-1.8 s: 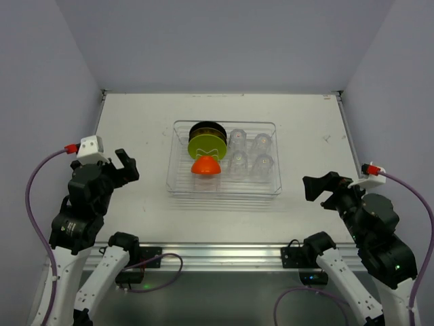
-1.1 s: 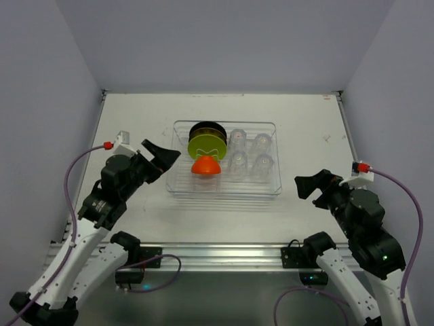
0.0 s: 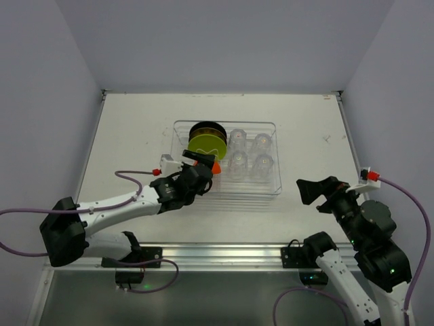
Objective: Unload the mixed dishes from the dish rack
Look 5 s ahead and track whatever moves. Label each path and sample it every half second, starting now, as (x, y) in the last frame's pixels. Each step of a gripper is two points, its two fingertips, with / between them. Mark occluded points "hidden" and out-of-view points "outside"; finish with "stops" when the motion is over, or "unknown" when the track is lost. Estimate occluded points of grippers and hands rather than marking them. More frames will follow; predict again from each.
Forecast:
robot's left gripper: (205, 177)/(212, 156) (205, 175)/(212, 154) (204, 173)/(209, 153) (207, 168)/(210, 149) (208, 165)/(210, 150) (207, 165)/(209, 154) (208, 165)/(210, 157) (208, 165)/(210, 157) (208, 165)/(210, 158) (208, 166)/(210, 158) (208, 156)/(209, 151)

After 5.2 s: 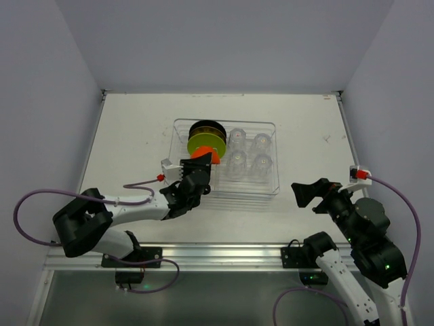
orange bowl: (205, 156) (204, 157) (203, 156) (184, 113) hidden (168, 132) (215, 163) (225, 186) (228, 187) (240, 174) (289, 125)
robot's left gripper: (209, 158)/(210, 153) (208, 157)/(208, 154) (204, 150)/(204, 149) (194, 106)/(195, 106) (154, 92)/(155, 92) (195, 128)/(196, 128) (223, 187)/(224, 188) (224, 206)/(224, 207) (227, 208)/(227, 209) (218, 168)/(227, 196) (162, 114)/(190, 118)
robot's right gripper: (294, 183)/(316, 185) (293, 183)/(316, 185) (293, 184)/(315, 185) (292, 183)/(315, 184) (290, 181)/(312, 180) (284, 175)/(306, 175) (259, 149)/(280, 150) (232, 180)/(250, 171) (241, 183)/(242, 183) (252, 171)/(253, 170) (315, 128)/(316, 128)

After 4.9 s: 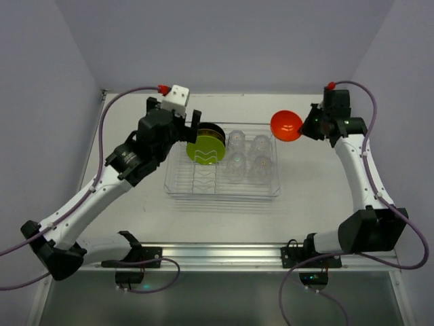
orange bowl: (286, 126) (303, 121) (298, 125) stops
robot's left gripper: (167, 113)/(195, 122) (149, 126)/(178, 128) (151, 135)/(179, 139) (160, 135)/(187, 138) (177, 134)/(197, 122) (195, 149)/(202, 127) (203, 148)/(206, 135) (206, 144)/(207, 136) (206, 144)/(207, 139) (206, 146)/(207, 142) (207, 148)/(208, 143)
robot's right gripper: (301, 131)/(302, 131) (316, 128)/(317, 128) (308, 131)/(309, 132) (308, 117)/(323, 128) (294, 124)/(313, 134) (290, 152)/(306, 159) (292, 158)/(309, 164) (293, 160)/(310, 166) (292, 161)/(309, 167) (292, 163)/(309, 168) (291, 165)/(309, 169)

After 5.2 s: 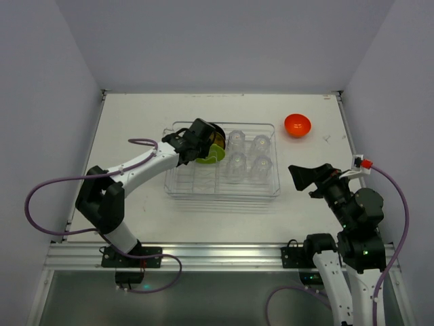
green plate: (206, 153) (205, 150) (203, 146) (200, 136) (203, 135) (220, 155) (218, 179) (216, 180) (219, 179) (232, 175) (293, 153)
robot's left gripper: (207, 146)/(208, 144) (208, 146)/(208, 146) (206, 141)/(206, 141) (204, 130)/(204, 130) (214, 128)/(214, 127) (221, 177)/(221, 177) (213, 197)/(213, 197) (209, 198)/(209, 199) (213, 199)/(213, 199) (211, 178)/(218, 204) (165, 135)/(191, 146)
robot's right gripper: (291, 165)/(309, 169) (291, 165)/(309, 169) (291, 165)/(309, 169) (293, 165)/(312, 169) (292, 156)/(311, 162) (267, 156)/(278, 160) (236, 170)/(249, 174) (234, 174)/(242, 175) (232, 174)/(232, 174) (236, 172)/(237, 172) (303, 155)/(303, 155)

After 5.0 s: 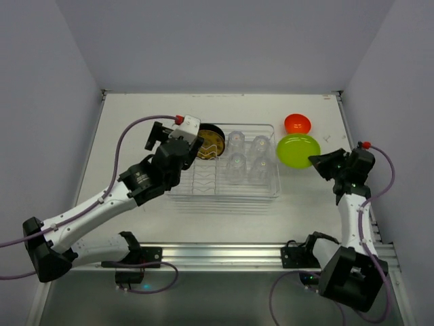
green plate: (298, 151) (302, 169) stops
robot's left gripper: (159, 132)/(186, 142) (157, 135)/(185, 142) (166, 141)/(194, 146) (175, 150)/(199, 143) (187, 147)/(196, 125) (199, 140)/(203, 122) (203, 137)/(205, 130) (204, 138)/(205, 130) (206, 133)/(206, 131) (206, 136)/(206, 135) (207, 130)/(207, 130)
robot's right gripper: (310, 158)/(311, 159) (313, 175)/(313, 176) (315, 168)/(319, 182) (324, 149)/(333, 169) (308, 153)/(315, 169) stops

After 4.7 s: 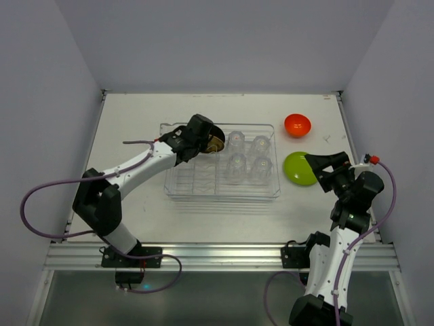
yellow patterned plate with dark rim: (205, 143) (202, 136) (206, 124) (214, 167) (217, 188) (221, 189) (231, 180) (302, 158) (311, 164) (302, 169) (300, 167)
robot's left gripper: (206, 134)/(206, 134) (206, 130)/(206, 129) (215, 122)/(215, 122) (215, 188)/(215, 188) (209, 208)/(209, 209) (215, 206)/(215, 206) (209, 181)/(211, 205) (134, 123)/(164, 127) (137, 144)/(165, 144) (137, 146)/(165, 146) (145, 148)/(172, 148)
robot's right gripper: (307, 155)/(314, 169) (305, 155)/(312, 168) (294, 148)/(303, 159) (256, 156)/(267, 161) (237, 176)/(246, 178) (235, 181)/(239, 182) (244, 176)/(245, 176) (316, 162)/(316, 163) (324, 172)/(324, 173) (313, 172)/(316, 178) (310, 159)/(320, 174)

